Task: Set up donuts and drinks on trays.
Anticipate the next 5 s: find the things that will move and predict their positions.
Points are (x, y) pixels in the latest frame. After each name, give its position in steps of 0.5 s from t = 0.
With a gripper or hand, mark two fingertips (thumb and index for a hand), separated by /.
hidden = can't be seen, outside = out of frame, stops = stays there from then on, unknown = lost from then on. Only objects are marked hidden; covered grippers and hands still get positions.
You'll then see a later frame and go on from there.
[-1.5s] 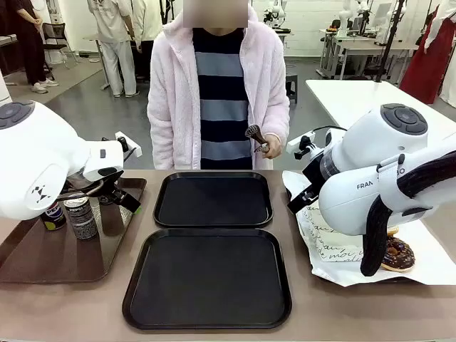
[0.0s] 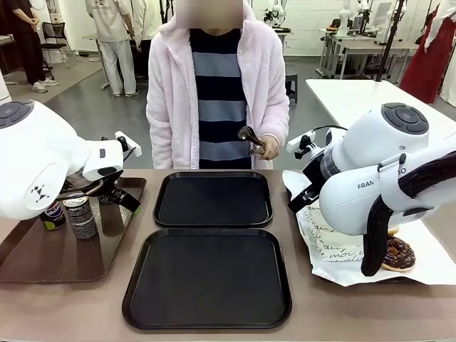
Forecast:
yellow iced donut: hidden hidden (368, 196) (368, 196) (368, 196) (368, 196) (368, 196) (368, 196) (368, 196) (366, 192) (357, 170)
metal tongs: (254, 141) (253, 140) (253, 140) (253, 140) (253, 140) (253, 141) (253, 142) (273, 141) (353, 142) (396, 159) (373, 151)
hand on the left: outside outside outside outside outside outside outside outside outside (176, 175)/(171, 180) (220, 174)/(217, 180)
hand on the right: (261, 144)/(259, 152) (260, 143)/(258, 152) (260, 143)/(258, 151) (260, 143)/(258, 151) (260, 143)/(258, 152) (261, 143)/(258, 152) (261, 143)/(259, 152) (281, 141)/(281, 150) (353, 136)/(368, 146) (397, 149)/(408, 163) (371, 145)/(380, 157)
robot's left gripper: (137, 210)/(114, 195) (125, 209)/(103, 191) (81, 200)/(63, 174) (81, 188)/(62, 178) (48, 133)/(47, 161) (3, 132)/(7, 168) outside outside stops
robot's right gripper: (316, 193)/(292, 209) (327, 192)/(303, 211) (350, 180)/(328, 210) (358, 181)/(334, 197) (406, 187)/(399, 170) outside outside stops

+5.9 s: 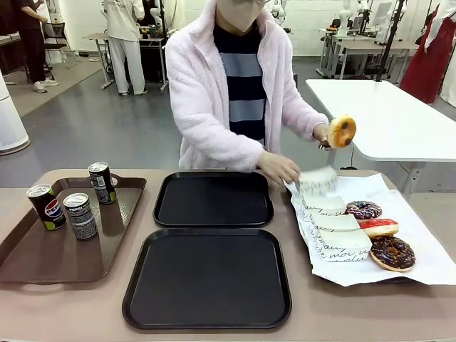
yellow iced donut: (341, 131) (269, 120) (220, 137) (210, 154) (229, 190) (243, 201) stops
white paper box with script: (317, 180) (230, 167) (211, 162) (208, 167) (229, 198) (241, 207) stops
metal tongs: (331, 137) (282, 130) (249, 135) (241, 133) (274, 133) (276, 135) (256, 138) (253, 139) (250, 140) (324, 150) (383, 181)
hand on the left: (299, 171)/(298, 181) (220, 154)/(216, 164) (197, 145)/(197, 159) (195, 150)/(196, 163) (214, 182)/(217, 196) (215, 184)/(217, 192) (165, 141)/(168, 150) (165, 142)/(167, 151) (165, 143)/(167, 152) (177, 140)/(179, 150) (178, 139)/(180, 148)
hand on the right: (324, 138)/(328, 146) (291, 133)/(289, 144) (262, 131)/(264, 139) (253, 130)/(258, 141) (272, 133)/(271, 146) (271, 135)/(273, 145) (256, 141)/(255, 152) (254, 142)/(252, 153) (252, 143)/(249, 155) (321, 145)/(338, 156) (375, 170)/(393, 180)
robot's left gripper: outside (38, 166)/outside (94, 167)/(54, 173) (94, 167)/(54, 172) (92, 180)/(53, 182) (93, 196)/(55, 197) (101, 207)/(64, 207) (101, 207)/(64, 209) (100, 214)/(62, 216) (88, 215)/(76, 216) (93, 213)/(70, 215)

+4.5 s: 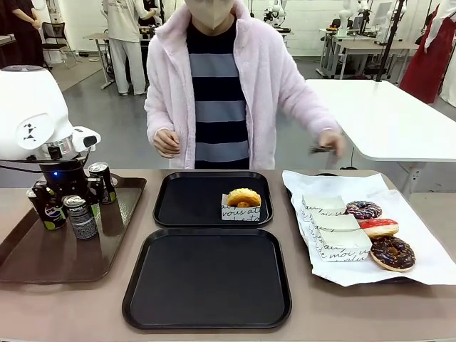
dark donut with white drizzle: (363, 211) (363, 211) (363, 211) (369, 172) (350, 149) (331, 127) (263, 118) (223, 128) (211, 141) (233, 219) (245, 273)
white paper box with script: (325, 208) (325, 208) (325, 208) (325, 208) (316, 191) (308, 174) (222, 156) (209, 149) (211, 153) (234, 232) (247, 283)
silver and black soda can: (81, 216) (82, 215) (68, 197) (65, 197) (107, 174) (150, 151) (97, 218) (75, 242) (71, 242) (96, 208) (74, 218)
metal tongs: (324, 150) (383, 181) (378, 187) (369, 161) (348, 148) (326, 135) (280, 124) (253, 127) (249, 121) (273, 123) (284, 127)
hand on the left: (177, 140)/(179, 150) (178, 139)/(180, 148) (179, 138)/(180, 147) (229, 145)/(227, 154) (261, 159)/(260, 169) (294, 173)/(293, 183) (208, 146)/(209, 158) (192, 138)/(195, 149) (194, 142)/(198, 152) (215, 213)/(216, 231) (222, 238)/(220, 256)
hand on the right: (321, 145)/(338, 156) (375, 170)/(393, 180) (373, 177)/(390, 185) (363, 157)/(376, 161) (341, 147)/(351, 153) (319, 138)/(326, 145) (288, 130)/(288, 138) (261, 128)/(264, 135) (257, 126)/(256, 136) (274, 129)/(271, 140) (280, 131)/(278, 142)
robot's left gripper: (88, 215)/(76, 216) (93, 213)/(70, 215) (81, 194)/(54, 196) (78, 194)/(50, 196) (120, 160)/(95, 160) (161, 149)/(140, 150) (131, 198)/(108, 194) (79, 259)/(54, 250) (83, 245)/(59, 237) (118, 196)/(94, 191) (84, 222)/(59, 217)

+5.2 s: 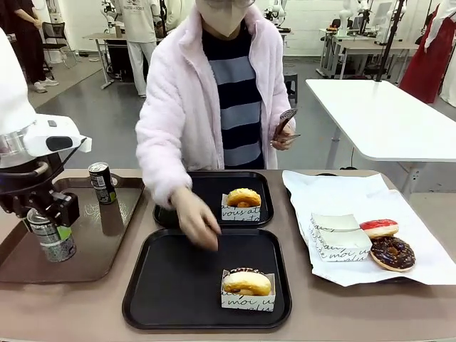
red iced donut: (378, 228) (378, 228) (378, 228) (378, 228) (378, 228) (378, 228) (375, 224) (364, 191) (330, 150) (317, 138) (324, 133)
silver and black soda can: (51, 234) (94, 195) (141, 166) (166, 168) (167, 184) (168, 188) stops
metal tongs: (284, 128) (266, 131) (259, 133) (277, 140) (332, 156) (388, 178) (399, 193) (375, 173) (325, 152) (307, 147) (313, 143)
hand on the left: (219, 232)/(216, 247) (186, 152)/(185, 161) (171, 119)/(172, 126) outside outside outside outside (191, 127)/(190, 135) (199, 127)/(198, 134) (236, 150)/(237, 158) (289, 188)/(292, 200)
hand on the right: (279, 132)/(278, 143) (265, 137)/(262, 148) (258, 140)/(256, 150) (274, 141)/(276, 153) (327, 150)/(342, 161) (387, 167)/(408, 178) (402, 178)/(421, 190) (376, 162)/(391, 171) (319, 147)/(330, 155) (301, 143)/(307, 153) (305, 141)/(312, 151)
robot's left gripper: (66, 236)/(40, 229) (84, 214)/(58, 208) (162, 153)/(141, 152) (176, 174)/(158, 171) (176, 185)/(158, 181) (178, 189)/(160, 185) (179, 191)/(162, 187) (183, 187)/(159, 181) (178, 171)/(147, 167) (114, 193)/(76, 186) (57, 193)/(16, 190)

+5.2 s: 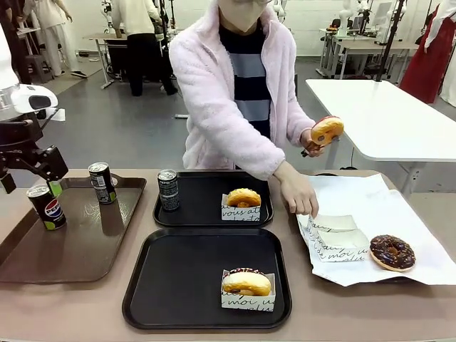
red iced donut: (326, 130) (309, 119) (246, 108) (205, 125) (204, 132) (206, 132) (209, 127) (229, 176) (243, 234) (245, 246) (245, 247)
white paper box with script: (332, 227) (289, 165) (199, 149) (202, 144) (203, 143) (205, 141) (209, 138) (229, 189) (242, 242) (244, 253) (244, 253)
metal tongs: (316, 141) (303, 133) (264, 122) (239, 125) (239, 127) (269, 120) (273, 127) (287, 130) (294, 130) (288, 131) (279, 134)
hand on the left: (311, 203)/(314, 217) (268, 153)/(269, 170) (186, 135)/(185, 148) (185, 130)/(187, 141) (187, 130)/(190, 140) (188, 130)/(192, 140) (192, 128)/(195, 138) (209, 174)/(211, 191) (224, 226)/(226, 248) (199, 164)/(200, 175) (185, 142)/(184, 150)
hand on the right: (307, 140)/(313, 150) (297, 137)/(304, 145) (271, 127)/(271, 138) (249, 126)/(254, 132) (247, 124)/(252, 130) (268, 131)/(264, 141) (271, 134)/(270, 145) (282, 135)/(281, 147) (288, 133)/(289, 144) (284, 136)/(283, 147) (277, 138)/(274, 148)
robot's left gripper: (56, 194)/(14, 192) (58, 190)/(17, 187) (45, 162)/(6, 161) (69, 180)/(36, 182) (69, 180)/(37, 184) (67, 184)/(34, 186) (59, 197)/(24, 198) (56, 203)/(37, 203) (54, 203)/(41, 203) (56, 200)/(35, 201) (40, 183)/(15, 186)

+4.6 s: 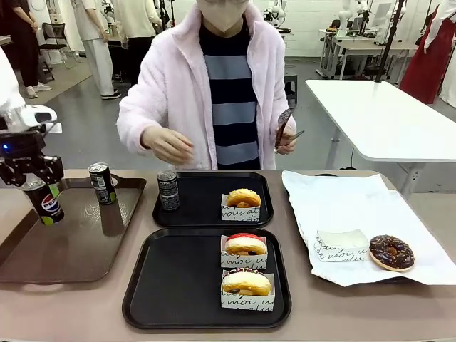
chocolate sprinkle donut: (393, 253) (393, 253) (393, 253) (393, 253) (393, 253) (392, 253) (383, 237) (343, 160) (327, 135) (326, 131) (322, 126)
white paper box with script: (343, 245) (343, 245) (343, 245) (343, 245) (343, 245) (343, 245) (343, 245) (343, 245) (343, 245) (343, 245) (312, 190)
black Pepsi can: (43, 200) (48, 201) (52, 201) (57, 202) (106, 217) (139, 211) (158, 210) (158, 211) (167, 221) (176, 234) (177, 235)
metal tongs: (286, 132) (278, 134) (270, 137) (261, 140) (336, 176) (394, 216) (382, 211) (338, 152) (316, 137) (317, 134) (313, 130)
hand on the left: (192, 145)/(192, 153) (183, 141)/(182, 149) (173, 136)/(172, 144) (164, 132)/(162, 140) (179, 130)/(178, 138) (185, 127)/(181, 137) outside outside (271, 142)/(267, 148) (338, 220)/(347, 236) (303, 178)/(305, 190)
hand on the right: (283, 137)/(281, 148) (276, 138)/(273, 149) (268, 139)/(265, 150) (261, 140)/(257, 151) (321, 162)/(335, 171) (378, 201)/(392, 205) (367, 199)/(381, 200) (325, 149)/(336, 154) (306, 134)/(313, 145) (305, 133)/(313, 143) (303, 131)/(310, 141)
robot's left gripper: (55, 196)/(33, 197) (39, 182)/(14, 185) (40, 183)/(16, 186) (66, 195)/(44, 192) (118, 218)/(98, 208) (152, 211)/(133, 201) (171, 209)/(153, 199) (170, 211)/(153, 201) (179, 219)/(161, 212) (188, 231)/(168, 223) (193, 230)/(166, 220)

